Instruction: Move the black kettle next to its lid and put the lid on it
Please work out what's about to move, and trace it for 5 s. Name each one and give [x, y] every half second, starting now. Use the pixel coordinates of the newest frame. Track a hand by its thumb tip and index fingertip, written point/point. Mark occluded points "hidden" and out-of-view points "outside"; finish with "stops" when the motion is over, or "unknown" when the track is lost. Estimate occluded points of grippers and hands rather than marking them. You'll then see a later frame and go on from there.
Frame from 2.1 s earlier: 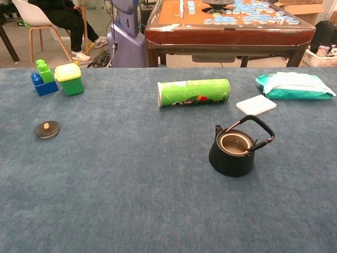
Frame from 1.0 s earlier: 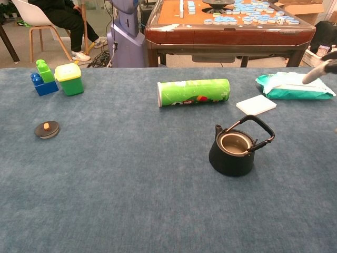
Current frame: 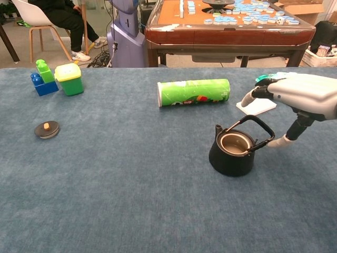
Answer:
black kettle: [235, 148] [230, 143] [226, 139] [226, 139] [226, 143] [227, 144] [227, 144] [222, 139] [197, 127] [150, 124] [105, 133]
right robot hand: [267, 144]/[243, 105] [259, 135]/[235, 98] [251, 125]/[232, 92] [247, 128]/[230, 100] [239, 134]/[227, 113] [234, 126]/[225, 112] [228, 112]/[223, 105] [218, 108]/[217, 102] [191, 94]/[194, 89] [138, 91]/[143, 86] [97, 103]/[102, 98]

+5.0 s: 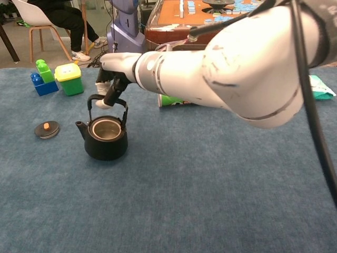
black kettle: [105, 133] [95, 137] [93, 140] stops
left robot hand: outside outside outside outside outside outside outside [10, 126]/[36, 99] [23, 133]/[45, 111] [33, 136]/[54, 115] [36, 139]/[54, 120]
right robot hand: [97, 103]/[102, 98] [88, 111]/[91, 101] [93, 115]/[86, 92] [98, 106]/[88, 73] [168, 79]/[154, 40] [269, 69]/[250, 27] [334, 77]/[320, 32] outside outside outside outside

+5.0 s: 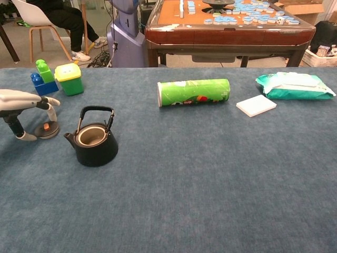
round black lid with orange knob: [47, 130] [47, 130] [48, 129] [43, 122] [41, 112] [60, 111] [82, 118] [88, 125] [88, 131] [90, 133] [91, 134]
left robot hand: [36, 139]/[54, 120] [38, 139]/[55, 122] [39, 138]/[55, 121] [34, 130]/[51, 113] [31, 121]/[50, 103] [48, 121]/[71, 102] [70, 128]/[93, 108] [76, 135]/[98, 115] [74, 138]/[98, 117] [72, 136]/[97, 113] [76, 122]/[89, 118]

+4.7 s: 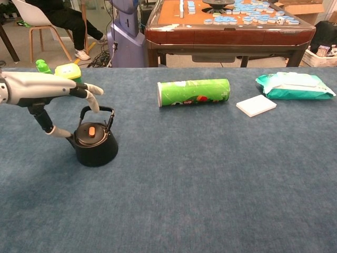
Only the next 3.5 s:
left robot hand: [70, 135]/[97, 111] [81, 113]/[83, 123] [83, 120]/[85, 129] [83, 123]/[85, 131] [82, 126]/[86, 130] [83, 125]/[89, 126] [69, 106]/[82, 98] outside

